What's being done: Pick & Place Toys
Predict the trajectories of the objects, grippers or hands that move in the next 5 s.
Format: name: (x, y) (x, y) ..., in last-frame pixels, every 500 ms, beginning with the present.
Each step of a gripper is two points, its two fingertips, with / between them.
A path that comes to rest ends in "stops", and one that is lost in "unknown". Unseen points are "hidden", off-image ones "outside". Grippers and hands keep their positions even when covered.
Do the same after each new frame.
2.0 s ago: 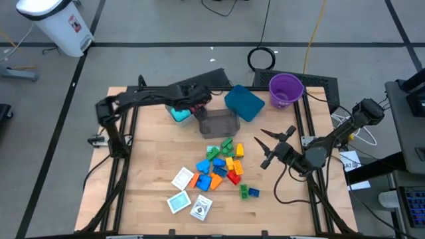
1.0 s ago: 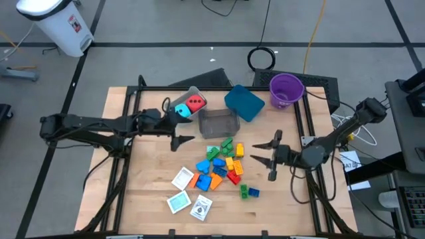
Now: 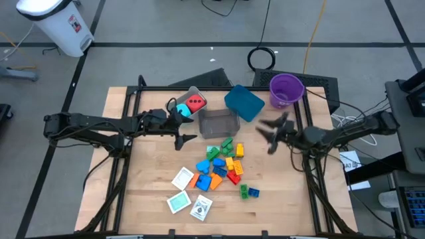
white card box with grey back: (183, 179) (183, 179) (183, 179) (183, 179) hidden hidden hidden (170, 159) stops
robot's left gripper: (194, 121)/(197, 135) (195, 120)/(198, 135) (187, 140)/(190, 153) (180, 174)/(178, 188) (172, 162)/(172, 177) (164, 151)/(171, 162) (165, 154)/(171, 164) (166, 152)/(173, 163) (168, 154)/(176, 165) (166, 148)/(174, 161) (164, 151)/(172, 163)
robot's right gripper: (257, 127)/(259, 121) (242, 161)/(243, 151) (236, 169)/(237, 156) stops

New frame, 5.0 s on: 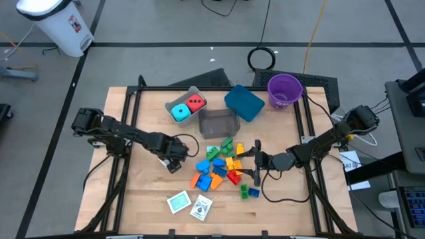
white card box with grey back: (169, 158) (169, 158) (184, 165) (203, 179) (206, 177) (207, 176) (209, 165) (220, 137) (231, 114) (242, 103) (244, 104)
robot's left gripper: (164, 151)/(172, 163) (165, 153)/(172, 164) (186, 159)/(190, 171) (203, 177)/(202, 189) (204, 174)/(203, 187) (207, 173)/(206, 185) (208, 162)/(205, 177) (201, 143)/(201, 161) (198, 140)/(200, 155) (198, 131)/(202, 146) (200, 129)/(205, 144)
robot's right gripper: (236, 168)/(237, 156) (236, 168)/(237, 156) (236, 168)/(236, 156) (221, 170)/(222, 157) (211, 177)/(210, 166) (211, 175)/(210, 171) (214, 174)/(214, 173) (227, 144)/(228, 143) (244, 110)/(244, 109) (248, 106)/(250, 104) (244, 110)/(251, 103)

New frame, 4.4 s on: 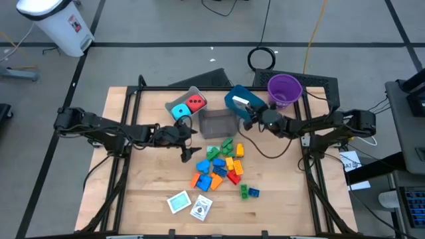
white card box with teal back: (179, 202) (179, 202) (179, 202) (179, 202) (179, 202) (183, 192) hidden (165, 161) stops
robot's left gripper: (198, 132)/(202, 148) (199, 128)/(203, 143) (203, 131)/(208, 145) (200, 157)/(198, 171) (180, 199)/(174, 212) (180, 190)/(178, 203) (174, 161)/(174, 175) (161, 155)/(168, 168) (161, 154)/(168, 167) (164, 156)/(170, 170) (165, 156)/(171, 169)
robot's right gripper: (247, 105)/(248, 105) (245, 109)/(252, 104) (240, 121)/(246, 112) (239, 130)/(244, 121) (238, 133)/(242, 124) (238, 137)/(241, 127) stops

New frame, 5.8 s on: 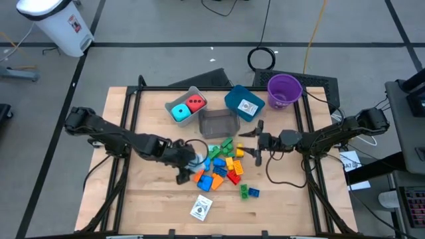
white card box with teal back: (197, 163) (217, 171) (222, 171) (222, 170) (222, 168) (222, 167) (222, 165) (230, 129) (237, 112) (244, 102) (247, 100)
robot's left gripper: (192, 159)/(194, 172) (216, 170)/(213, 180) (221, 169)/(219, 178) (219, 167)/(217, 176) (221, 163)/(220, 172) (221, 162)/(221, 172) (221, 156)/(216, 168) (211, 131)/(210, 149) (203, 121)/(206, 137) stops
robot's right gripper: (237, 145)/(238, 135) (234, 159)/(234, 148) (227, 163)/(226, 153) (229, 167)/(227, 157) (229, 165)/(227, 157) (228, 163)/(228, 161) (231, 161)/(231, 161) (239, 129)/(240, 129) (250, 104)/(251, 104) (255, 101)/(256, 100) (249, 105)/(254, 101)

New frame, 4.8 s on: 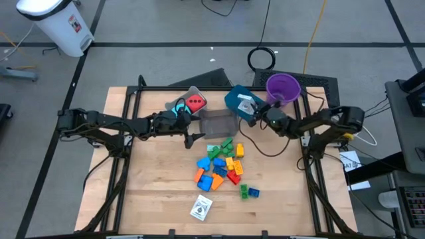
white card box with teal back: (246, 98) (248, 102) (244, 106) stops
white card box with spade logo: (201, 208) (201, 208) (201, 208) (201, 208) (201, 208) (201, 208) (199, 207) (191, 199) (184, 186) stops
robot's left gripper: (201, 119)/(205, 134) (201, 119)/(205, 134) (199, 117)/(205, 131) (199, 117)/(205, 131) (203, 149)/(201, 163) (200, 184)/(192, 199) (200, 212)/(200, 212) (185, 196)/(185, 196) (180, 176)/(182, 182) (180, 178)/(185, 192) (178, 180)/(183, 193)
robot's right gripper: (252, 102)/(254, 101) (248, 103)/(254, 98) (245, 111)/(248, 107) (238, 117)/(240, 113) (236, 133)/(236, 127) (238, 134)/(238, 128) (239, 141)/(239, 135) stops

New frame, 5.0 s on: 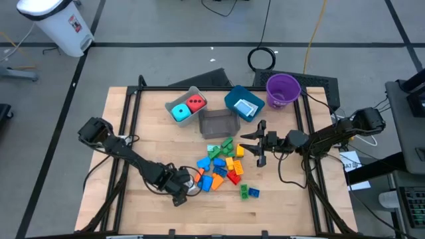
white card box with spade logo: (187, 187) (187, 189) (188, 192) (189, 192) (198, 181) (209, 159) (212, 153) (213, 150) (217, 145) (224, 135) (232, 123)
robot's left gripper: (178, 180)/(183, 193) (182, 182)/(185, 197) (182, 183)/(183, 198) (186, 190)/(186, 195) (198, 180)/(198, 184) (210, 159)/(210, 162) (210, 156)/(211, 159) (213, 155)/(213, 159) (207, 149)/(207, 154) (201, 145)/(201, 149) (200, 143)/(201, 148)
robot's right gripper: (240, 143)/(240, 137) (240, 143)/(240, 137) (240, 143)/(240, 137) (240, 143)/(240, 137) (239, 144)/(239, 138) (226, 160)/(226, 147) (217, 155)/(218, 146) (217, 156)/(217, 155) (223, 148)/(224, 146) (233, 122)/(234, 121) (246, 104)/(248, 103)

